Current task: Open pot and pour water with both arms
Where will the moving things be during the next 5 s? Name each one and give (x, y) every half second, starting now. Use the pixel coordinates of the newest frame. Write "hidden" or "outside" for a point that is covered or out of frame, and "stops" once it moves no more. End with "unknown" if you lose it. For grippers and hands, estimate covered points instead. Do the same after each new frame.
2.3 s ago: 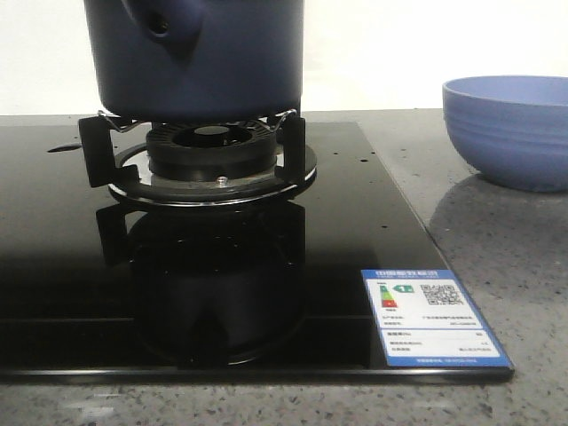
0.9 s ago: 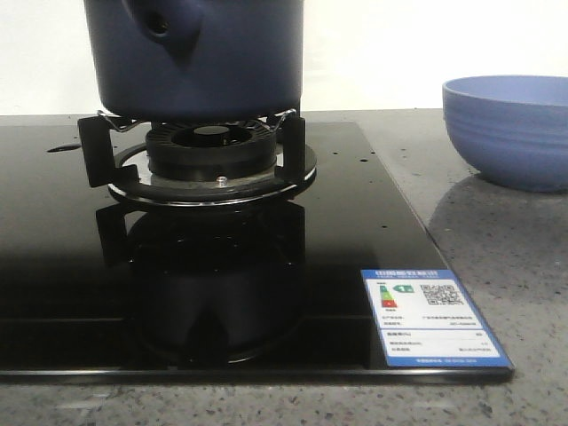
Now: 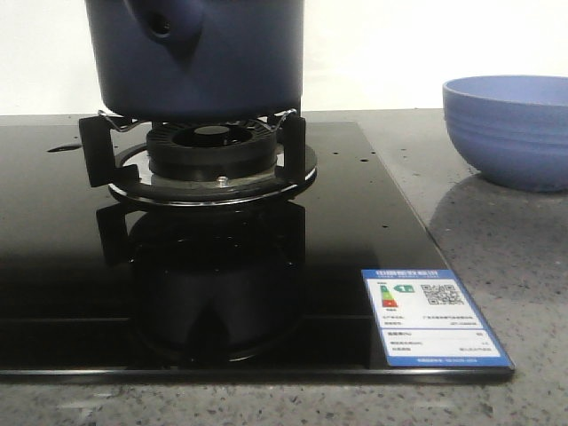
light blue bowl: (525, 133) (525, 133) (525, 133) (527, 134) (520, 110) (475, 7) hidden hidden hidden hidden hidden

